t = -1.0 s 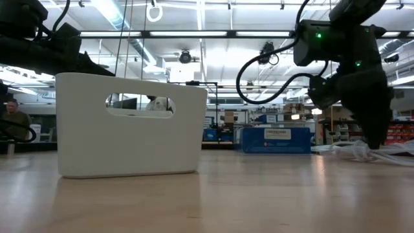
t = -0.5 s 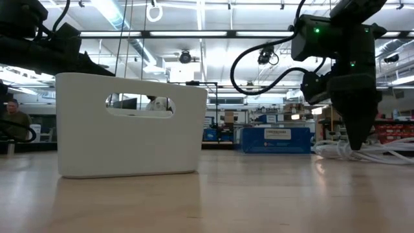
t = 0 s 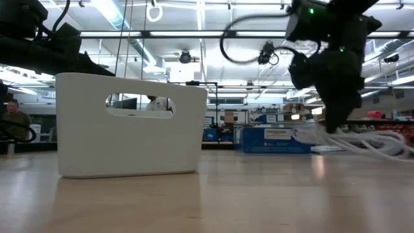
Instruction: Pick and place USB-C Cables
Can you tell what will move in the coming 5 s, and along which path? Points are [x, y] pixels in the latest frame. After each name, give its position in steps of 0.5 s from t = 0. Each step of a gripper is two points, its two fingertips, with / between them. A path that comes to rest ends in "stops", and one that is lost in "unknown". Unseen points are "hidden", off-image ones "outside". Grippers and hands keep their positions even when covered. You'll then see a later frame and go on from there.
coiled white USB-C cable bundle: [352, 142] [252, 48] [219, 40] [186, 32] [162, 38] [154, 63] [146, 91] [140, 120] [150, 120] stops
white plastic bin with handle slots: [130, 126] [130, 126] [130, 126] [130, 126] [130, 126] [130, 126] [128, 126] [125, 126] [140, 126] stops
robot's right gripper: [330, 135]/[331, 136] [244, 46]/[244, 48] outside outside [153, 41]/[153, 43] [148, 62]/[149, 64] [152, 77]/[152, 79] [150, 119]/[154, 125] [161, 85]/[166, 101] [204, 42]/[205, 57] [251, 10]/[251, 21]

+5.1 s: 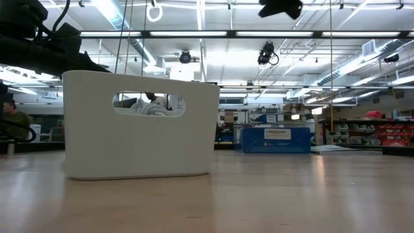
robot's right gripper: [258, 5]/[258, 16] [301, 8]/[299, 21] [328, 4]/[325, 18] [334, 16]/[331, 27] [323, 40]/[321, 51] [320, 57]/[318, 64] stops

